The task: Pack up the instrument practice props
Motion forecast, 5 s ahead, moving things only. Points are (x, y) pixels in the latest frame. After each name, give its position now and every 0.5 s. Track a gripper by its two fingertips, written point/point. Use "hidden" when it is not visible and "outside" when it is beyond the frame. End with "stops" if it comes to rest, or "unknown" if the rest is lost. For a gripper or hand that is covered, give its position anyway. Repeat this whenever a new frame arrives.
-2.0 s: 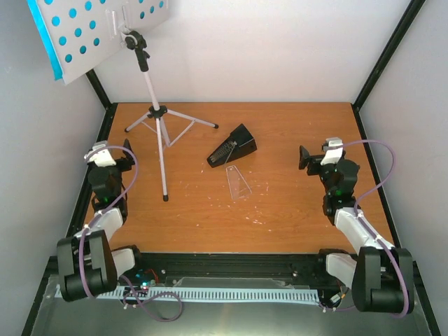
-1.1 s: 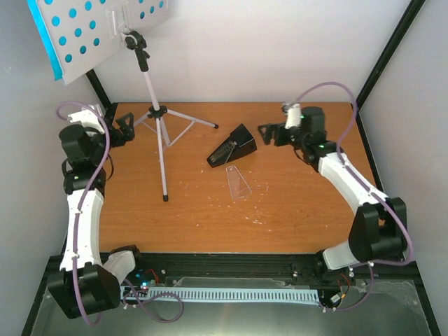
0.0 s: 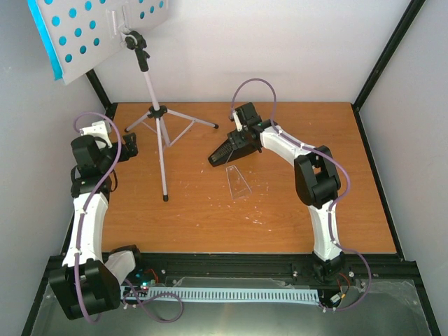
black metronome: (236, 146) (253, 161) (253, 161) (253, 161) (250, 171) (250, 173) (251, 174) (251, 174) (251, 174) (252, 172) (253, 162)
clear plastic metronome cover: (238, 184) (241, 191) (242, 191) (241, 191) (240, 193) (238, 195) stops
robot's left gripper: (108, 141)/(134, 135) (109, 141)/(135, 135) (110, 141)/(135, 135) (113, 142)/(137, 137) (114, 140)/(138, 136) (114, 140)/(139, 136) (116, 140)/(141, 137) (126, 148)/(147, 145) (122, 145)/(145, 143) stops
robot's right gripper: (232, 140)/(249, 132) (253, 157)/(272, 151) (250, 134)/(274, 131) (252, 138)/(270, 139) (251, 156)/(266, 160) (249, 157)/(270, 158) (230, 146)/(252, 141) (229, 162)/(249, 153) (229, 163)/(245, 154) (231, 159)/(242, 153) (233, 146)/(244, 141)

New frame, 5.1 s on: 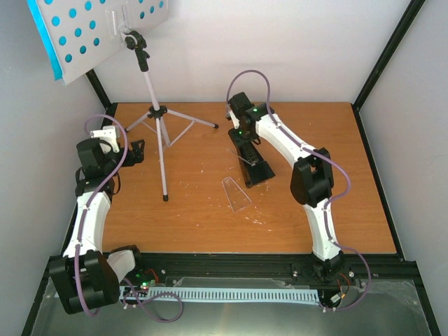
black metronome: (253, 161) (262, 165) (265, 170) (260, 171) (260, 171) (260, 171) (258, 171) (245, 172) (237, 172) stops
robot's right gripper: (235, 143)/(245, 138) (250, 141)/(262, 137) (258, 142)/(271, 140) (255, 149)/(269, 146) (269, 131)/(296, 132) (287, 167)/(299, 171) (276, 174)/(284, 176) (253, 177)/(260, 177) (250, 167)/(269, 165) (241, 163)/(257, 147) (227, 169)/(241, 150)

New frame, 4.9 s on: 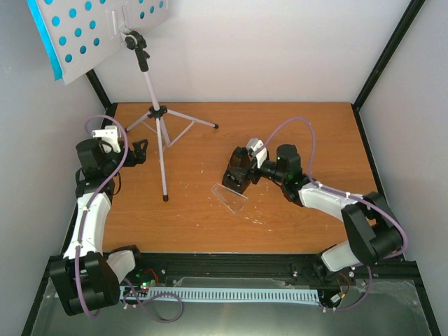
robot's right gripper: (228, 169)/(242, 150) (227, 168)/(242, 151) (227, 163)/(241, 149) (229, 163)/(239, 152) (229, 161)/(239, 152) (228, 160)/(238, 150) (227, 162)/(240, 149) (240, 153)/(259, 137) (224, 200)/(237, 190) (224, 201)/(236, 193) (217, 210)/(227, 202)

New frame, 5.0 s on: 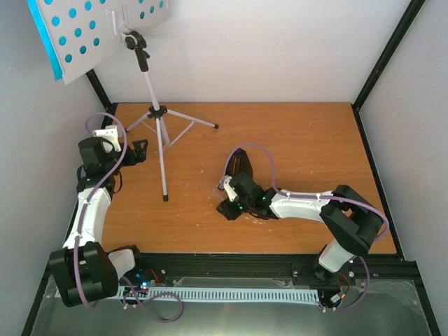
clear plastic metronome cover: (228, 201) (227, 202) (221, 204) (220, 204) (220, 204) (220, 204) (220, 204) (220, 204) (219, 204) (218, 204) (236, 186)
robot's left gripper: (124, 145)/(147, 142) (125, 145)/(147, 142) (125, 145)/(147, 142) (133, 145)/(154, 143) (181, 161)/(199, 163) (193, 200)/(214, 201) (203, 211)/(218, 213) (203, 213)/(214, 214) (203, 213)/(210, 214) (207, 214)/(208, 214) (223, 200)/(224, 200)
robot's right gripper: (217, 209)/(227, 201) (218, 212)/(229, 205) (212, 218)/(223, 211) (197, 214)/(211, 204) (235, 179)/(258, 172) (256, 172)/(282, 169) (262, 168)/(288, 169) (264, 170)/(289, 171) (266, 171)/(292, 172) (268, 173)/(293, 175) (268, 160)/(285, 159)

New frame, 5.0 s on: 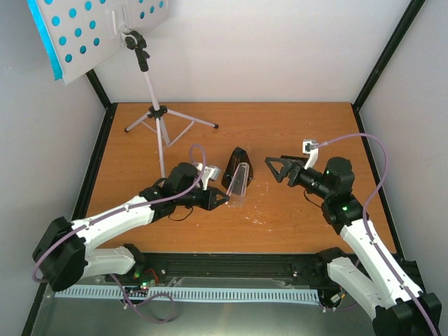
black metronome: (237, 172) (237, 172) (237, 172) (237, 172) (237, 172) (237, 172) (237, 172) (234, 174) (224, 184) stops
clear plastic metronome cover: (237, 185) (243, 182) (248, 179) (251, 179) (254, 182) (259, 185) stops
robot's left gripper: (228, 199)/(229, 199) (240, 195)/(240, 195) (243, 191)/(243, 191) (243, 190)/(243, 191) (227, 169)/(237, 175) (231, 152)/(247, 161) (233, 153)/(247, 162) (220, 157)/(234, 161) (214, 170)/(232, 172) (211, 180)/(235, 186) (205, 189)/(221, 195)
robot's right gripper: (267, 159)/(281, 157) (258, 169)/(259, 163) (247, 173)/(247, 166) (249, 169)/(249, 165) (250, 173)/(255, 167) (258, 178)/(267, 173) (257, 179)/(266, 173) (259, 180)/(268, 174) (256, 183)/(266, 177) (257, 181)/(268, 175) (258, 179)/(268, 175)

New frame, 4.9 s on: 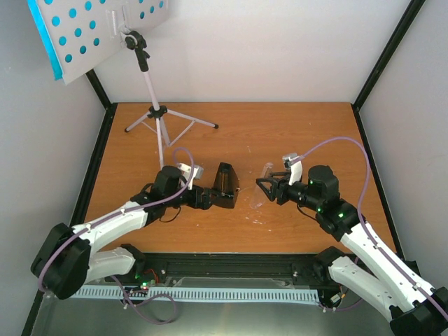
black metronome: (225, 187) (229, 187) (239, 186) stops
clear plastic metronome cover: (261, 186) (262, 186) (265, 185) (264, 184) (259, 185) (256, 185) (254, 185) (251, 188) (248, 189) stops
robot's left gripper: (204, 190)/(221, 195) (211, 192)/(225, 200) (226, 196)/(236, 206) (229, 180)/(240, 191) (215, 138)/(225, 145) (236, 157)/(242, 160) (238, 162)/(243, 164) stops
robot's right gripper: (258, 180)/(268, 175) (258, 179)/(269, 175) (260, 179)/(271, 174) (262, 180)/(274, 173) (254, 181)/(266, 173) (250, 183)/(262, 174) (250, 182)/(263, 173) (246, 185)/(259, 176) (242, 186)/(256, 179) stops

